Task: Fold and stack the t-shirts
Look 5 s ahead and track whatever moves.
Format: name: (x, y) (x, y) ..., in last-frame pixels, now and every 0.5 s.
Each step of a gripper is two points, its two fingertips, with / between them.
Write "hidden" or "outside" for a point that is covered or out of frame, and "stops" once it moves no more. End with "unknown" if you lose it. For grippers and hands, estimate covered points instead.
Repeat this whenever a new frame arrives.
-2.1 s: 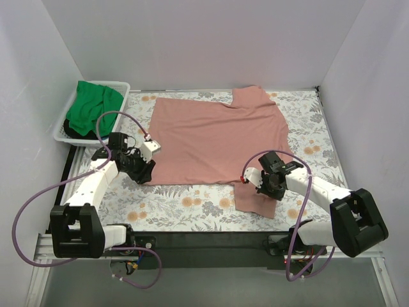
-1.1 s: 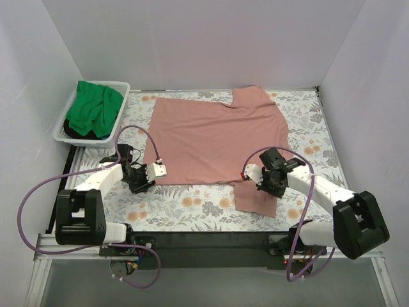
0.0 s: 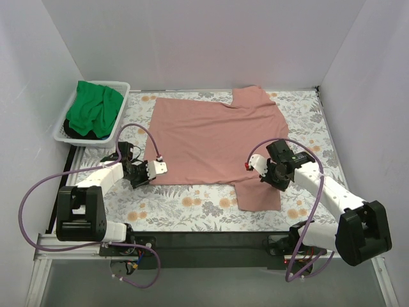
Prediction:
pink t-shirt: (221, 145) (220, 146) (220, 145) (219, 138) (219, 135) stops
robot's left gripper: (147, 181)/(148, 184) (146, 187)/(146, 188) (144, 177)/(144, 179) (146, 163)/(146, 164) (146, 153)/(147, 154) (147, 154)/(147, 155) (146, 153)/(147, 154) (146, 153)/(147, 154) (146, 150)/(147, 150) (147, 150)/(147, 151) (142, 140)/(147, 146)
robot's right gripper: (277, 186)/(277, 186) (278, 187)/(278, 187) (285, 168)/(285, 168) (281, 154)/(281, 154) (277, 143)/(277, 143) (274, 136)/(274, 136) (273, 135)/(273, 135) (272, 134)/(272, 134) (272, 133)/(272, 133) (272, 132)/(272, 132) (275, 130)/(280, 122)

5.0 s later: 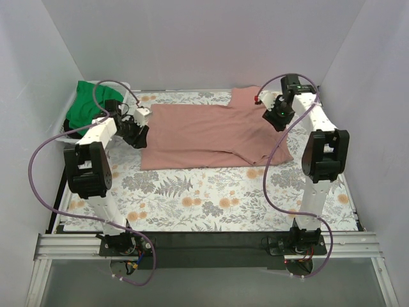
pink t-shirt: (219, 133) (219, 133) (219, 133) (219, 133) (219, 133) (219, 141) (219, 145) stops
robot's left gripper: (140, 141)/(146, 146) (141, 165)/(151, 166) (140, 167)/(150, 165) (140, 166)/(148, 164) (141, 167)/(142, 166) (136, 175)/(137, 175) (151, 137)/(160, 144) (234, 173)/(233, 185) (257, 172)/(255, 182) (257, 178)/(255, 185) (256, 179)/(255, 182)
robot's right gripper: (277, 131)/(282, 122) (288, 148)/(297, 143) (283, 156)/(291, 153) (283, 159)/(288, 158) (289, 163)/(289, 163) (292, 181)/(293, 181) (289, 151)/(296, 148) (278, 158)/(285, 158) (277, 161)/(284, 162) stops

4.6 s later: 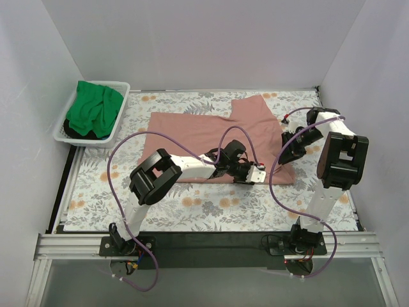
robot's left gripper: (257, 178)/(255, 184) (256, 179)/(255, 182) (256, 180)/(255, 181) (252, 171)/(252, 172) (244, 144)/(244, 146) (222, 123)/(226, 129) (170, 153)/(175, 154) (160, 177)/(165, 178) (171, 144)/(178, 146) (242, 155)/(244, 157) (240, 153)/(243, 154)
robot's right gripper: (279, 163)/(281, 163) (277, 164)/(282, 164) (276, 165)/(278, 166) (277, 152)/(277, 152) (269, 144)/(271, 144) (270, 139)/(277, 139) (279, 169)/(283, 168) (285, 176)/(289, 174) (278, 143)/(282, 141) (263, 148)/(264, 147) (265, 159)/(265, 159)

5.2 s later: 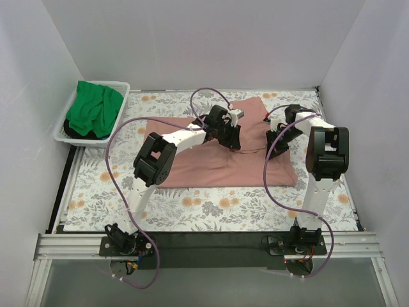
robot's left gripper: (237, 146)/(240, 148) (226, 140)/(229, 142) (242, 159)/(244, 160) (238, 147)/(241, 148) (221, 134)/(227, 135) (160, 106)/(171, 105) (155, 120)/(167, 118) (148, 119)/(160, 117) (146, 120)/(156, 118) (147, 118)/(154, 117) (151, 118)/(152, 118)
robot's right gripper: (266, 159)/(266, 159) (265, 159)/(265, 159) (264, 154)/(264, 154) (265, 156)/(265, 156) (261, 146)/(263, 146) (268, 107)/(277, 106) (268, 115)/(277, 115) (265, 116)/(270, 116) (265, 116)/(265, 116) (263, 115)/(263, 115) (264, 113)/(264, 113)

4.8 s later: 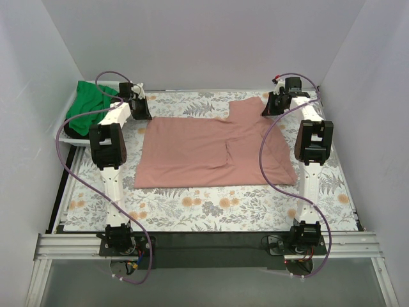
pink t-shirt: (218, 149) (219, 149) (219, 149) (218, 149) (217, 153) (217, 157) (218, 160) stops
robot's left gripper: (151, 118)/(152, 118) (152, 118)/(153, 118) (151, 116)/(152, 116) (145, 113)/(146, 113) (140, 118)/(141, 118) (139, 133)/(140, 133) (142, 153)/(143, 153) (141, 154)/(142, 154) (140, 151)/(141, 151) (139, 142)/(140, 142) (135, 137)/(136, 137)
robot's right gripper: (263, 114)/(263, 114) (269, 108)/(269, 108) (271, 107)/(271, 107) (274, 105)/(274, 105) (279, 111)/(279, 111) (279, 125)/(279, 125) (278, 140)/(278, 140) (278, 143)/(278, 143) (278, 148)/(278, 148) (279, 141)/(279, 141) (279, 139)/(279, 139)

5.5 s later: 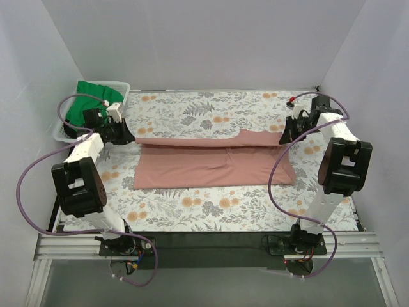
robot's left gripper: (134, 138)/(135, 138) (137, 155)/(138, 155) (137, 156)/(138, 156) (136, 157)/(138, 157) (153, 115)/(161, 117) (228, 133)/(235, 134) (237, 134)/(243, 135) (245, 137)/(250, 138) (246, 138)/(248, 138) (252, 134)/(252, 134) (246, 148)/(246, 148)
robot's right gripper: (280, 142)/(280, 142) (279, 153)/(279, 153) (280, 153)/(280, 153) (280, 159)/(284, 158) (281, 123)/(288, 122) (276, 131)/(282, 132) (276, 133)/(282, 135) (276, 136)/(280, 137) (274, 142)/(279, 143) (273, 133)/(283, 136) (273, 131)/(281, 134)

